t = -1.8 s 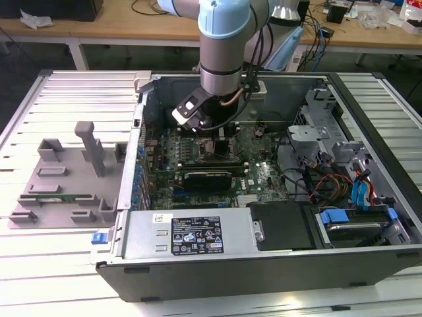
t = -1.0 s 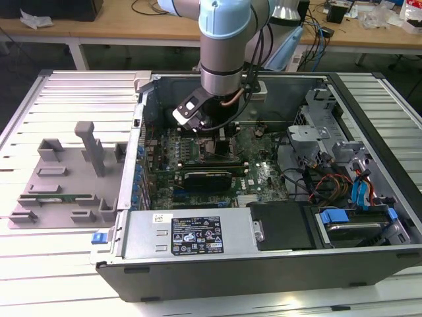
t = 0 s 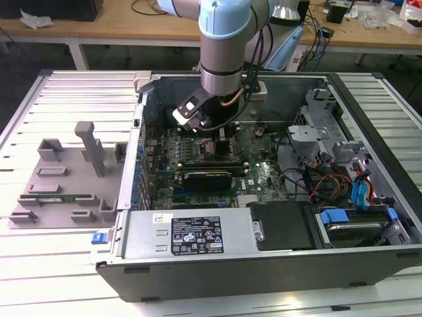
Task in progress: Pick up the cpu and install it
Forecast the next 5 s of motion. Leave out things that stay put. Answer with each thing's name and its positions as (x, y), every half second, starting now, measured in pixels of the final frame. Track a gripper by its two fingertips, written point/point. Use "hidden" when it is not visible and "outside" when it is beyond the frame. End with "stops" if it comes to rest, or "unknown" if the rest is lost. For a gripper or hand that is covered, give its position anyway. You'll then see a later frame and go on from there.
gripper: (219, 158)/(217, 144) (219, 159)/(217, 143) (219, 156)/(217, 140) (220, 155)/(217, 139) (219, 151)/(218, 145) (218, 148)/(218, 148) stops

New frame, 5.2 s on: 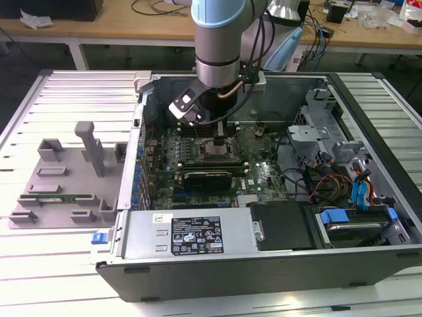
gripper: (218, 145)/(218, 145) (218, 144)/(218, 144) (213, 144)/(213, 144) (215, 144)/(215, 144) (215, 144)/(215, 144) (217, 142)/(217, 142) (217, 141)/(217, 141) (217, 141)/(217, 141) (217, 140)/(217, 140) (218, 138)/(217, 138) (218, 134)/(218, 134)

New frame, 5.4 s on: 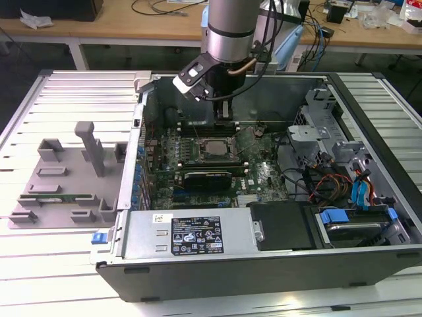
gripper: (218, 131)/(218, 131) (220, 130)/(220, 129) (224, 130)/(224, 129) (228, 129)/(228, 129) (235, 129)/(235, 129) (244, 129)/(244, 129) (251, 129)/(251, 129) (257, 129)/(257, 129) (261, 129)/(261, 129) (261, 131)/(260, 131) (260, 134)/(260, 134)

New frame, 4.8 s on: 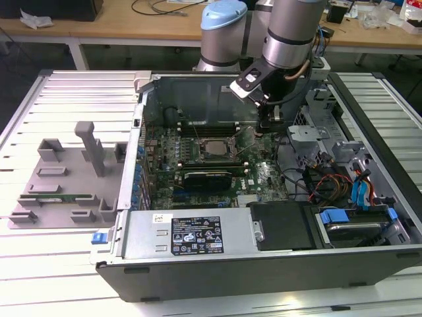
metal CPU socket retention frame: (244, 141) (244, 141) (244, 141) (244, 141) (244, 140) (242, 139) (238, 138) (233, 139) (223, 145) (217, 148) (217, 148)
gripper: (261, 133)/(261, 133) (260, 137)/(260, 137) (259, 139)/(259, 139) (258, 139)/(258, 139) (257, 139)/(257, 139) (254, 139)/(254, 139) (247, 138)/(247, 138) (243, 138)/(243, 137) (236, 136)/(236, 136) (233, 136)/(233, 136) (231, 136)/(231, 136)

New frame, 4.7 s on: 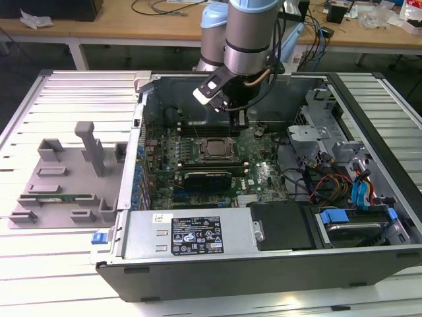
gripper: (233, 136)/(233, 136) (230, 136)/(230, 136) (223, 137)/(223, 137) (219, 139)/(218, 139) stops

